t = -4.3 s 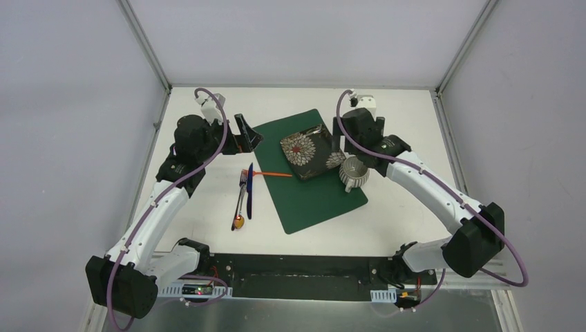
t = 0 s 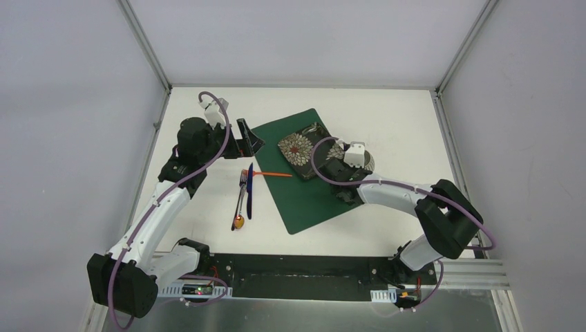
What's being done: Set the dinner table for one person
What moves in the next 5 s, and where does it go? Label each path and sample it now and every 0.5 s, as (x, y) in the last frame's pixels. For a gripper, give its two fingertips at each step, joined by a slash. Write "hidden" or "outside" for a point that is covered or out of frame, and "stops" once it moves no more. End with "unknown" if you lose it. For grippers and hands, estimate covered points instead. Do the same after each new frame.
striped grey mug: (361, 163) (364, 159) (366, 156) (369, 152) (372, 148) (375, 144) (378, 141) (380, 137) (383, 133) (386, 129) (389, 126)
left gripper: (242, 119)/(264, 143) (243, 126)/(262, 146) (243, 133)/(261, 149) (244, 139)/(259, 152) (245, 146)/(258, 155) (246, 153)/(256, 158) (247, 159)/(255, 160) (248, 166)/(253, 163) (249, 172)/(251, 166) (249, 179)/(250, 169) (250, 186)/(248, 172)
right gripper: (342, 193)/(355, 196) (340, 191)/(352, 194) (338, 190)/(349, 193) (335, 188)/(346, 191) (333, 186)/(343, 189) (330, 185)/(339, 187) (328, 183)/(336, 186) (325, 182)/(333, 184) (323, 180)/(330, 182) (320, 179)/(327, 180) (318, 177)/(324, 178)

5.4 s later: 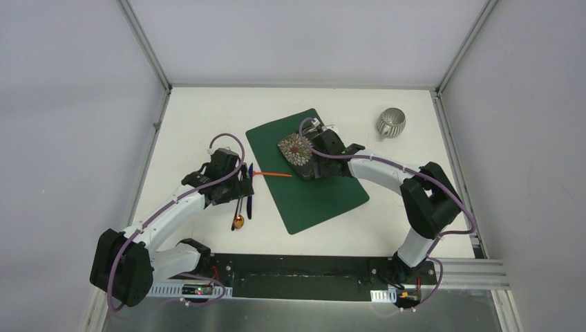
purple metal fork: (239, 198) (242, 196) (245, 194) (247, 192) (250, 191) (253, 189) (256, 187) (259, 185) (261, 183) (264, 181) (267, 179)
shiny gold spoon: (241, 205) (247, 199) (252, 193) (258, 187) (264, 181) (270, 175) (276, 170) (281, 164) (287, 158) (293, 152) (299, 146)
left gripper: (251, 191)/(247, 174) (256, 186)/(252, 171) (260, 181)/(256, 168) (265, 176)/(261, 164) (270, 172)/(265, 161) (274, 167)/(270, 158) (279, 162)/(274, 154) (284, 157)/(279, 151) (288, 153)/(283, 148) (293, 148)/(288, 144) (298, 143)/(292, 141)

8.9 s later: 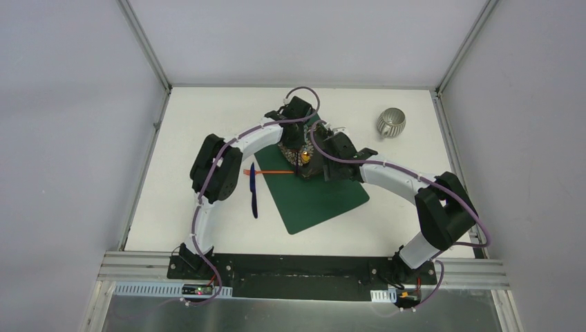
left gripper: (299, 149)/(294, 149) (301, 149)/(293, 149) (296, 156)/(284, 156) (279, 172)/(264, 172) (265, 184)/(246, 184) stops

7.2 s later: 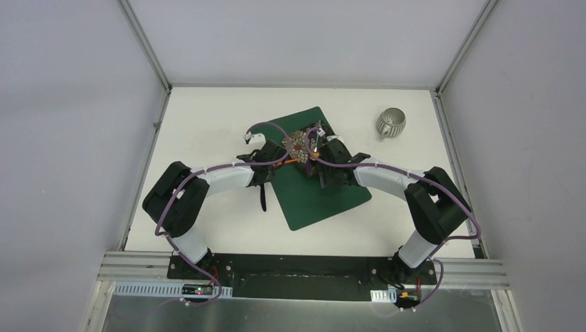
blue knife: (263, 184) (264, 184) (265, 184) (266, 184) (267, 184) (269, 184) (280, 170) (292, 157) (305, 143) (310, 146) (311, 148)
left gripper: (266, 183)/(255, 183) (267, 181)/(257, 182) (268, 180)/(259, 180) (269, 179)/(261, 179) (270, 177)/(263, 178) (271, 176)/(265, 176) (283, 162)/(277, 162) (295, 148)/(289, 148) (308, 133)/(301, 133) (311, 136)/(305, 136) (310, 134)/(299, 134)

